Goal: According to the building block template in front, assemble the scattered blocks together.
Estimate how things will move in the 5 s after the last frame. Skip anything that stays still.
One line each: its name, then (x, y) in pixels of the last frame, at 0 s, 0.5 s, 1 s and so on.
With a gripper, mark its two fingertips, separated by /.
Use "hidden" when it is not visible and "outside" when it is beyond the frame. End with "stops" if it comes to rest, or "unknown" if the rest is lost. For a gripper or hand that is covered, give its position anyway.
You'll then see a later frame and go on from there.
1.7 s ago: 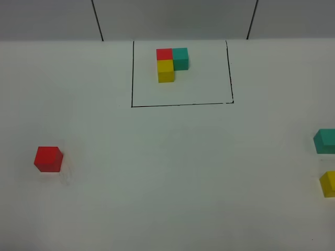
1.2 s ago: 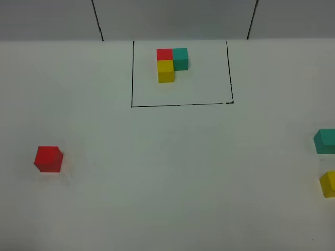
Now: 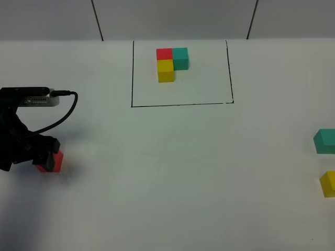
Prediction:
red cube: (49, 159) (49, 159) (49, 159) (49, 159) (49, 159) (50, 147) hidden (162, 124) (165, 120) (169, 117) (171, 117)
left gripper: (6, 170)/(50, 171) (12, 164)/(55, 164) (17, 161)/(59, 160) (22, 168)/(62, 166) (29, 170)/(63, 167) (37, 157)/(62, 156) (96, 123)/(109, 129) (143, 120)/(148, 133) (162, 122)/(163, 137) (166, 121)/(165, 136) (167, 121)/(167, 136)

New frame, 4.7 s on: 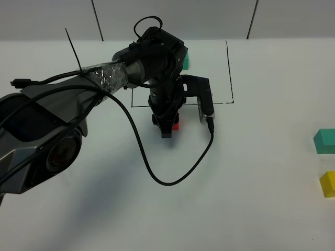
left gripper: (167, 121)/(166, 137) (167, 115)/(167, 134) (141, 95)/(145, 116) (74, 62)/(89, 79) outside outside outside outside outside outside outside

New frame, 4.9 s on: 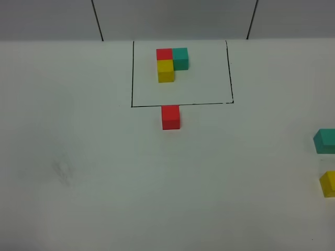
right gripper: outside outside outside outside outside (309, 145)/(334, 133) (324, 136)/(334, 133) (314, 148)/(334, 145) (319, 181)/(334, 178) (322, 187)/(334, 183) (325, 192)/(334, 188)

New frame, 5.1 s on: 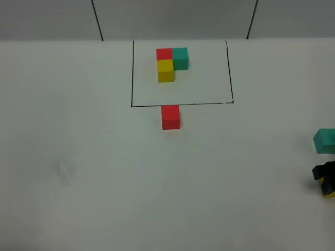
yellow cube: (331, 184) (286, 172) (240, 159) (194, 146) (180, 150) (171, 142) (171, 139) (172, 135) stops
right gripper: (326, 193)/(334, 189) (278, 181)/(293, 176) (230, 169)/(250, 164) (183, 157)/(208, 152) (168, 162)/(193, 157) (158, 153)/(185, 147) (158, 148)/(183, 145) (160, 144)/(184, 142) stops

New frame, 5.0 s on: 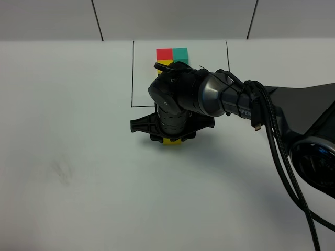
right gripper: (160, 142)/(184, 141) (157, 143)/(188, 141) (151, 138)/(198, 133) (180, 127)/(238, 116) (279, 131)/(312, 125) (323, 131)/(334, 129) (329, 131)/(334, 130) (319, 140)/(334, 138) (316, 143)/(334, 140) (313, 145)/(334, 141) (315, 152)/(334, 147)

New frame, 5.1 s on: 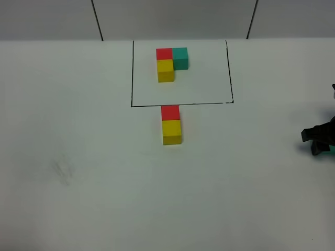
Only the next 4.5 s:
teal cube: (327, 141) (293, 120) (249, 109) (207, 113) (199, 115) (195, 114) (192, 115) (193, 115) (194, 115) (195, 116)
right gripper: (316, 154)/(334, 148) (287, 141)/(300, 128) (255, 132)/(257, 116) (225, 132)/(218, 117) (215, 135)/(210, 119) (210, 134)/(206, 118) (207, 135)/(203, 118) stops

